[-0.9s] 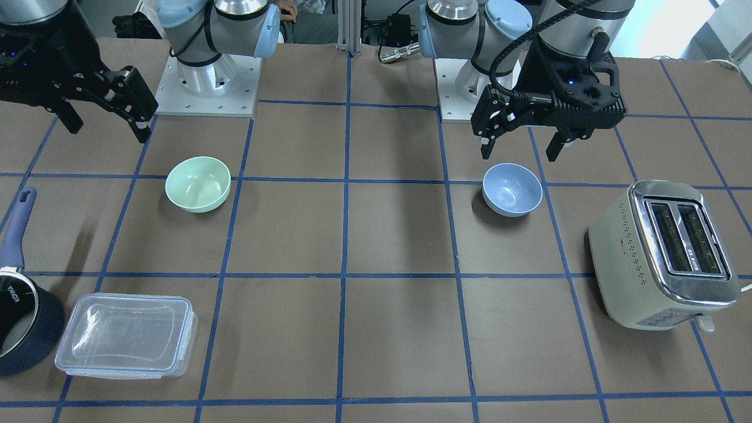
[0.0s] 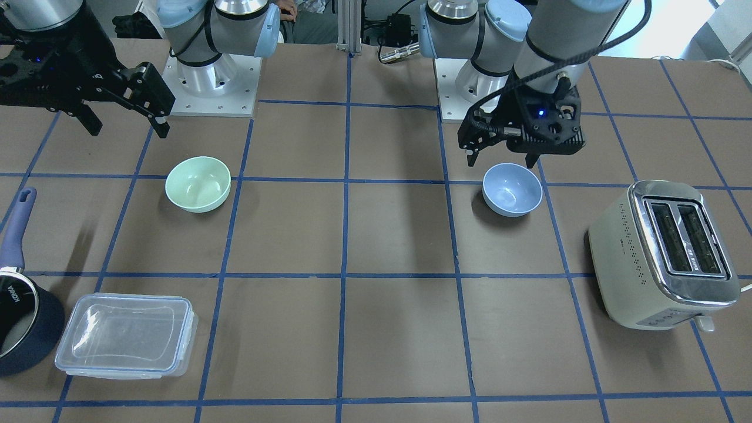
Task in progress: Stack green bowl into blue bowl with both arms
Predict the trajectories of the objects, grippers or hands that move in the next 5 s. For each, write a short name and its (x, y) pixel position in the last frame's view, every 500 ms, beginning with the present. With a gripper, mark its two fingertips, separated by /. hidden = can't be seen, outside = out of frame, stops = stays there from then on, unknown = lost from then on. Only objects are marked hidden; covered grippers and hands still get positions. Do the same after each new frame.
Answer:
blue bowl: (512, 190) (512, 190) (512, 190) (511, 192) (481, 215) (451, 239) (406, 255) (366, 264) (362, 265) stops
robot's left gripper: (524, 166)/(471, 164) (501, 193)/(459, 193) (504, 191)/(469, 194) (493, 194)/(476, 195) (486, 204)/(484, 204) (434, 231)/(432, 231) (354, 261)/(351, 262) (331, 270)/(329, 270) (352, 274)/(317, 275) (473, 249)/(420, 243) (526, 180)/(470, 175)
robot's right gripper: (160, 135)/(97, 132) (161, 135)/(98, 132) (161, 135)/(98, 132) (160, 135)/(98, 132) (161, 136)/(99, 133) (164, 137)/(102, 134) (165, 138)/(104, 135) (168, 141)/(108, 139) (172, 164)/(121, 163) (175, 176)/(135, 174) (180, 180)/(157, 178)

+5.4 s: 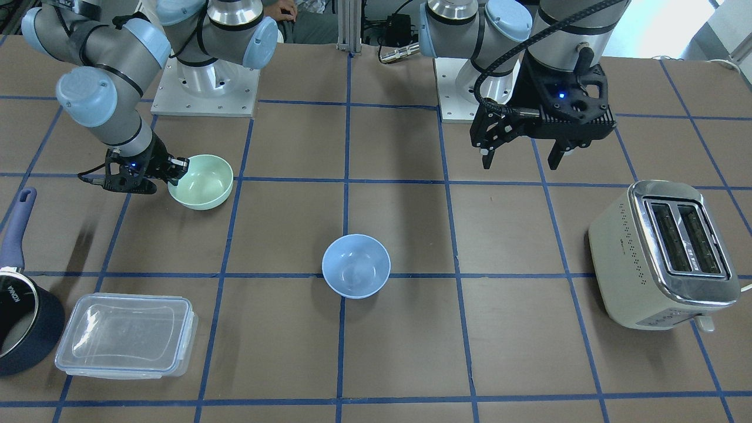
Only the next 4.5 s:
green bowl: (201, 182) (252, 207) (304, 232) (353, 255) (354, 258) stops
robot's right gripper: (173, 184)/(170, 184) (183, 205)/(181, 205) (255, 247)/(253, 246) (320, 249)/(318, 248) (324, 246)/(322, 246) (332, 250)/(305, 244) (281, 217)/(230, 206) (199, 141)/(138, 133) (196, 139)/(137, 132) (208, 125)/(146, 128)

